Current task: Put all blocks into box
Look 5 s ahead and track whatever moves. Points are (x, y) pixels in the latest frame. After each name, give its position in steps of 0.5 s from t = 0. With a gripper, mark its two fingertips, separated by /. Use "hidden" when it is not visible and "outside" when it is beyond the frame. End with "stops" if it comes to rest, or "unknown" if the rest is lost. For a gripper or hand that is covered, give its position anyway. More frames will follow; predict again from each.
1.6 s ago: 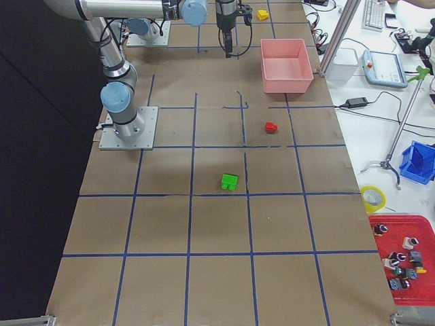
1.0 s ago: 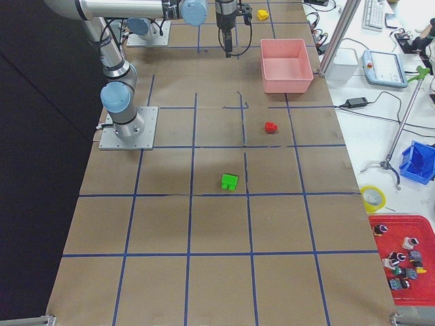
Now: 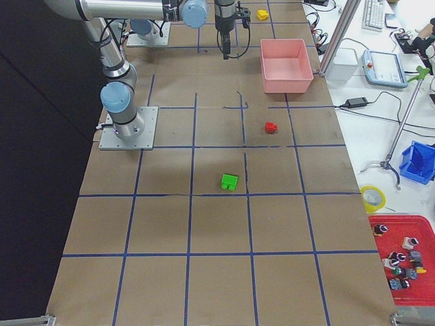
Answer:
robot's left gripper: outside outside outside outside outside outside/(228, 2) (231, 4)/(230, 10) (231, 4)/(230, 10) (230, 4)/(229, 10) (229, 5)/(228, 10) (227, 4)/(226, 8)
robot's right gripper: (224, 45)/(226, 59) (224, 46)/(226, 60) (225, 50)/(229, 63) (230, 81)/(238, 95) (232, 122)/(238, 139) (234, 144)/(237, 163) (231, 161)/(230, 179) (234, 166)/(233, 184) (234, 171)/(232, 189) (231, 173)/(230, 191) (230, 174)/(227, 192)

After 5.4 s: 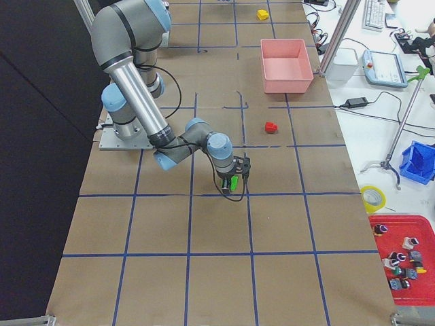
green block: (230, 182) (231, 183) (241, 178) (263, 137) (282, 97) (283, 75) (282, 65) (279, 72) (279, 73) (279, 73) hidden
blue block: hidden hidden hidden hidden (281, 16) hidden hidden (281, 58) hidden hidden hidden
robot's left gripper: outside/(227, 2) outside outside outside (285, 20)/(287, 24) (288, 39)/(290, 44) (288, 35)/(291, 41) (284, 8)/(287, 14) outside outside outside
robot's right gripper: (230, 175)/(228, 192) (231, 178)/(230, 191) (241, 174)/(240, 187) (272, 134)/(276, 146) (282, 89)/(290, 98) (284, 59)/(294, 67) (281, 50)/(290, 58) (278, 47)/(289, 57) (279, 50)/(292, 61) (282, 75)/(293, 88) (276, 103)/(280, 116)

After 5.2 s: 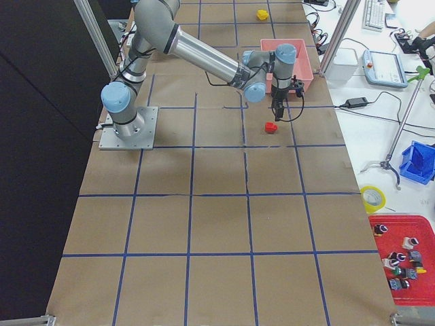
red block: (271, 127) (271, 127) (271, 128) (274, 121) (284, 94) (293, 70) hidden hidden hidden (282, 65) (282, 65)
robot's left gripper: outside outside (271, 9)/(259, 12) (268, 13)/(256, 15) (268, 14)/(256, 16) (268, 13)/(257, 16) (268, 15)/(257, 17) (268, 14)/(260, 16) outside/(267, 2) outside outside/(278, 0)
robot's right gripper: (275, 108)/(277, 121) (270, 118)/(270, 131) (269, 121)/(269, 134) (266, 126)/(266, 131) (278, 107)/(279, 113) (288, 65)/(289, 71) (289, 52)/(290, 57) (284, 48)/(284, 61) (283, 46)/(283, 61) (265, 48)/(267, 63) (232, 36)/(233, 50)

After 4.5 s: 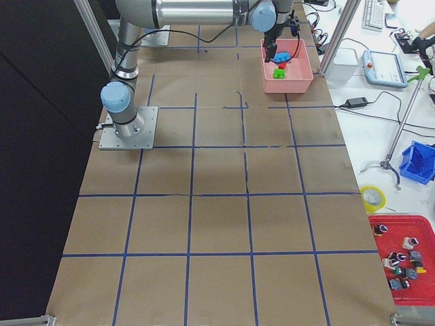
yellow block: hidden hidden (283, 17) (281, 31) (278, 47) (272, 65) (271, 69) stops
robot's left gripper: outside outside/(278, 1) (283, 14)/(284, 19) (282, 34)/(284, 39) (279, 40)/(281, 47) (281, 30)/(284, 39) (271, 2)/(273, 9) outside outside stops
robot's right gripper: (264, 48)/(266, 62) (232, 36)/(233, 50) (222, 40)/(222, 53) (222, 43)/(222, 55) stops

